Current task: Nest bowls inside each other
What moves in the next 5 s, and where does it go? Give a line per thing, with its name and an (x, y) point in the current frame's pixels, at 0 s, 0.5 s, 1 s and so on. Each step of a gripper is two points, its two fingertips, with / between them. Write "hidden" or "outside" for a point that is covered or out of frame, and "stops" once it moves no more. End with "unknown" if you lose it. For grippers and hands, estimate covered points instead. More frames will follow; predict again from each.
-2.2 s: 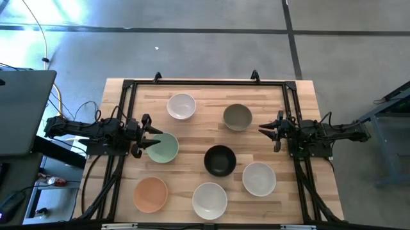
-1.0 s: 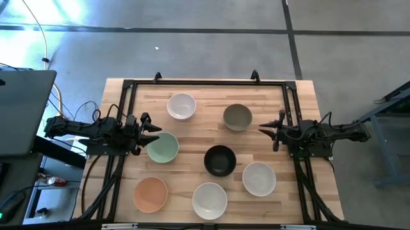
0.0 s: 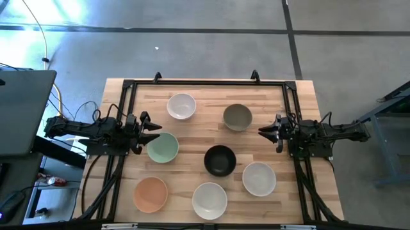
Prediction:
robot's left gripper: (162, 128)/(160, 135) (161, 128)/(159, 136) (162, 124)/(160, 132) (174, 118)/(173, 127) (180, 108)/(182, 116) (180, 103)/(183, 110) (179, 107)/(182, 114) (178, 113)/(180, 120) (186, 109)/(188, 116) (186, 112)/(188, 119) (186, 113)/(187, 117)
robot's right gripper: (258, 133)/(258, 130) (263, 129)/(262, 126) (265, 128)/(264, 125) (259, 126)/(258, 122) (259, 120)/(259, 116) (257, 120)/(257, 116) (256, 121)/(255, 117) (251, 122)/(250, 118) stops

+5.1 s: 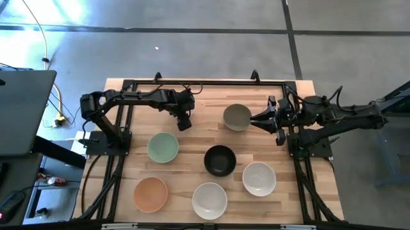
small white bowl: (180, 105) (181, 104) (182, 103) (186, 104) (194, 107) (202, 114) (214, 131) (224, 139) (223, 146) (222, 152) (222, 156)
robot's left gripper: (186, 113)/(187, 117) (186, 115)/(187, 118) (187, 119)/(188, 121) (188, 119)/(188, 119) (195, 122)/(195, 122) (204, 129)/(204, 129) (212, 150)/(212, 150) (220, 157)/(220, 157) (217, 164)/(217, 164) (217, 170)/(217, 170) (218, 173)/(218, 173)
robot's right gripper: (250, 123)/(250, 119) (250, 123)/(250, 119) (251, 124)/(250, 120) (251, 124)/(250, 121) (250, 119)/(249, 116) (253, 110)/(253, 106) (260, 107)/(261, 104) (265, 108)/(266, 105) stops

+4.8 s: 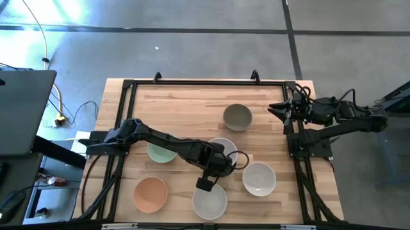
robot's left gripper: (217, 171)/(217, 171) (219, 176)/(219, 176) (217, 177)/(217, 177) (221, 173)/(219, 178) (220, 166)/(218, 171) (215, 137)/(214, 143) (211, 112)/(212, 118) (202, 90)/(203, 98) (181, 82)/(184, 91) (177, 81)/(179, 91) (171, 78)/(173, 87)
robot's right gripper: (267, 109)/(268, 106) (267, 110)/(268, 107) (267, 110)/(268, 107) (267, 111)/(268, 108) (267, 113)/(268, 110) (267, 118)/(267, 116) (264, 117)/(266, 115) (252, 115)/(255, 114) (250, 115)/(255, 115) (250, 120)/(255, 119) (248, 121)/(253, 120)

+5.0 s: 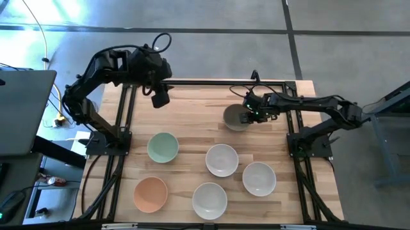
gray-brown bowl: (238, 118) (238, 118) (238, 118) (238, 118) (237, 121) (236, 123) (233, 116) (231, 119) (229, 133) (227, 142) (226, 149)
robot's left gripper: (171, 78)/(173, 87) (175, 78)/(176, 87) (179, 77)/(180, 85) (182, 77)/(183, 86) (182, 77)/(183, 86) (181, 78)/(182, 87) (180, 79)/(181, 88) stops
robot's right gripper: (248, 121)/(253, 120) (247, 119)/(253, 118) (246, 119)/(252, 119) (247, 120)/(252, 120) (248, 120)/(248, 120) (247, 122)/(247, 122) (244, 113)/(244, 113) (244, 116)/(244, 116) (240, 129)/(240, 129) (240, 139)/(240, 139) (239, 145)/(239, 145)

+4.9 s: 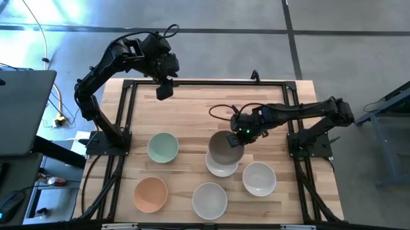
gray-brown bowl: (226, 148) (223, 155) (223, 156) (223, 157) (223, 159) (223, 161) (222, 161) stops
robot's left gripper: (177, 77)/(178, 86) (177, 77)/(178, 86) (178, 78)/(179, 86) (177, 78)/(178, 86) (177, 78)/(178, 86) (178, 80)/(179, 88) (178, 80)/(179, 88) (178, 80)/(179, 88) (178, 80)/(179, 88) (179, 87)/(179, 95) (180, 90)/(180, 99)
robot's right gripper: (239, 144)/(239, 144) (235, 151)/(235, 151) (238, 150)/(238, 150) (236, 149)/(236, 149) (235, 153)/(235, 153) (236, 155)/(236, 155) (233, 155)/(233, 155) (229, 157)/(234, 155) (228, 156)/(234, 153) (248, 158)/(254, 155) (262, 167)/(268, 163)

